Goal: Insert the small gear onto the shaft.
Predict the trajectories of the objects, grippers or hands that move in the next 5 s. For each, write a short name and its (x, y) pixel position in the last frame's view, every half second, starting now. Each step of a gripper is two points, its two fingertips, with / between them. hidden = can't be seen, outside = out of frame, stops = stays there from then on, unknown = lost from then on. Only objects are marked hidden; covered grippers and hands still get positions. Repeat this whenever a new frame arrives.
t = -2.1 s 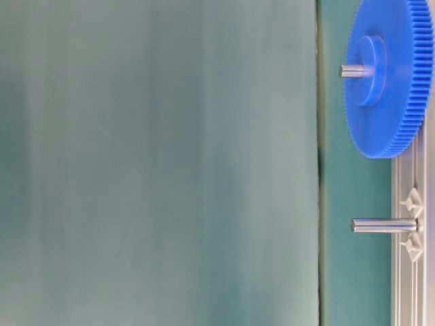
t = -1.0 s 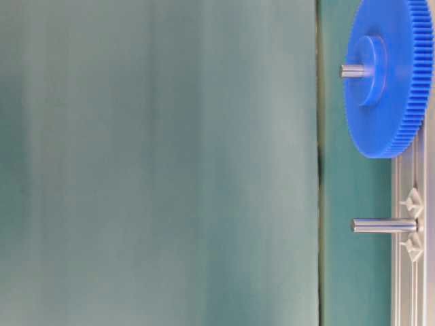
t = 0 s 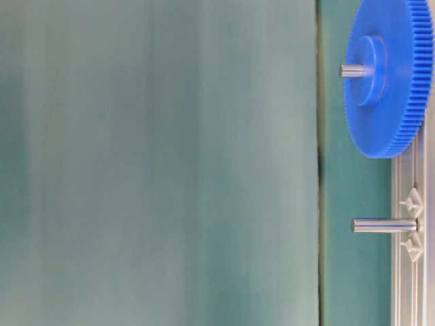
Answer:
black robot gripper: outside (324, 305)/(315, 295) (361, 288)/(353, 278) (412, 264)/(405, 253) outside outside outside outside outside outside outside

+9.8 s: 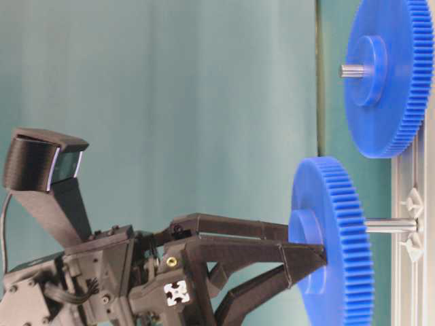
small blue gear: (332, 250) (320, 243) (317, 236) (326, 228) (341, 227) (353, 228) (354, 228) (354, 228) (356, 228) (386, 228) (385, 227)
black robot gripper: (326, 256)/(314, 238) (314, 245)/(304, 231) (311, 236)/(303, 224) (322, 227)/(313, 218) (338, 225)/(327, 218) (351, 225)/(340, 218) (352, 225)/(341, 218) (352, 226)/(341, 218) (352, 227)/(338, 216) (335, 226)/(309, 213) (320, 223)/(296, 210)

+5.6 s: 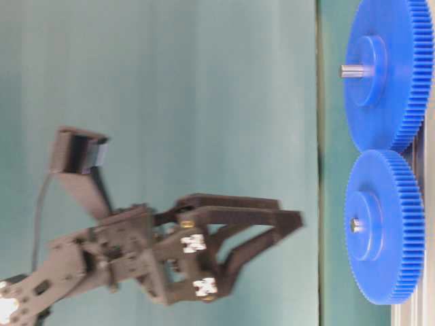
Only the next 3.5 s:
black robot gripper: (302, 219)/(281, 207) (283, 219)/(265, 208) (264, 218)/(250, 209) (250, 218)/(238, 209) (252, 220)/(239, 211) (255, 222)/(240, 212) (257, 224)/(242, 213) (260, 226)/(245, 215)

